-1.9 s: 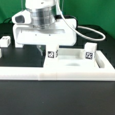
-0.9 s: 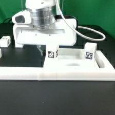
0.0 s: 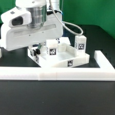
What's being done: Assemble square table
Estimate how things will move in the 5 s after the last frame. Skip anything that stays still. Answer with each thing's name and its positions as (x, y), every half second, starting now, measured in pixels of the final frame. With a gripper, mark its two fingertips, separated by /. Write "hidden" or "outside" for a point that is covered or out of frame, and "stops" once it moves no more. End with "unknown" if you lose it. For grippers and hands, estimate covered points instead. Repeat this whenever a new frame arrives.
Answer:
white square tabletop: (58, 56) (50, 54) (40, 52) (40, 54) (39, 55) (43, 56) (46, 56) (51, 57) (55, 58) (61, 59) (64, 59)
white tagged table leg: (52, 52) (60, 48) (56, 46) hidden hidden (63, 44) (67, 43) (71, 43) (74, 43) (77, 43) (79, 43)
white tagged table leg: (80, 47) (72, 41) (58, 38) (52, 38) (44, 39) (41, 39) (43, 39) (47, 40) (48, 41) (48, 42) (48, 43)
gripper: (35, 55)/(36, 54) (36, 55)/(37, 55) (33, 55)/(33, 54) (42, 58)/(41, 57) (49, 59)/(48, 58) (62, 56)/(60, 55) (60, 57)/(58, 56) (71, 59)/(70, 58) (69, 59)/(68, 59) (81, 57)/(79, 56) (97, 54)/(96, 53)

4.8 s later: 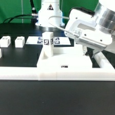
gripper: (90, 55)/(89, 54) (97, 53)/(97, 53) (99, 53)/(92, 50) (110, 53)/(90, 45) (99, 51)/(80, 43) (95, 44)/(77, 32) (72, 38)/(62, 23) (59, 38)/(55, 24) (30, 30)/(37, 18) (7, 29)/(21, 21) (7, 28)/(24, 23)

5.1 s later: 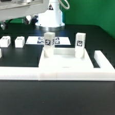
white tagged table leg: (20, 42) (20, 42) (20, 42) (20, 42) (20, 42) (20, 42) (20, 42) (22, 42) (22, 42) (22, 40) (22, 30)
gripper: (6, 28)/(24, 24) (12, 28)/(30, 28) (10, 31)/(28, 30) (12, 33)/(29, 32) (10, 38)/(26, 37) (13, 41)/(29, 40) (13, 41)/(29, 41) (17, 41)/(25, 41) (18, 41)/(25, 41) (18, 38)/(25, 37) (17, 19)/(25, 19)

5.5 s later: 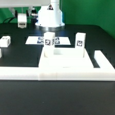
white tagged table leg: (22, 20) (45, 11) (46, 14) (74, 20) (82, 22) (79, 31) (80, 34) (83, 41) (85, 46) (85, 49) (85, 52)
gripper: (19, 16)/(27, 16) (39, 2)/(49, 2) (42, 3)/(52, 3) (66, 10)/(76, 9) (76, 12)/(87, 11) (73, 20)/(83, 19) (76, 24)/(86, 24) (80, 31)/(90, 31) (79, 36)/(89, 36) (80, 39)/(90, 38) (80, 42)/(90, 42)

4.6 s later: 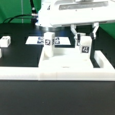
white tagged table leg: (86, 50) (85, 52) (85, 53) (83, 53) (83, 53) (83, 53) (84, 53) (84, 53) (84, 53) (85, 53) (85, 53)
gripper: (80, 40)/(90, 39) (80, 43)/(90, 42) (80, 43)/(90, 43) (74, 43)/(96, 42) (74, 43)/(96, 42) (77, 40)/(99, 38) (75, 44)/(97, 41) (74, 46)/(96, 44) (77, 47)/(94, 46) (81, 46)/(91, 47) (84, 46)/(90, 49)

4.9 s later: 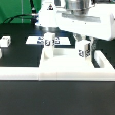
white square tabletop: (66, 61) (70, 61) (71, 61) (71, 61) (71, 61) (71, 61) (75, 61) (78, 61) stops
white tagged table leg: (80, 44) (82, 44) (83, 44) (83, 44) (83, 44) (83, 44) (86, 44) (89, 44) stops
white tagged table leg: (49, 44) (51, 44) (52, 44) (52, 44) (52, 44) (52, 44) (55, 44) (58, 44) stops
white tagged table leg: (84, 53) (88, 53) (89, 53) (89, 53) (89, 53) (91, 53) (94, 53) (97, 53) (97, 54) stops
gripper: (83, 46)/(90, 49) (89, 46)/(93, 50) (89, 46)/(95, 51) (86, 45)/(104, 49) (80, 49)/(102, 50) (81, 49)/(103, 49) (88, 49)/(98, 49) (93, 48)/(100, 51) (96, 48)/(98, 51) (92, 46)/(107, 53) (90, 48)/(109, 52)

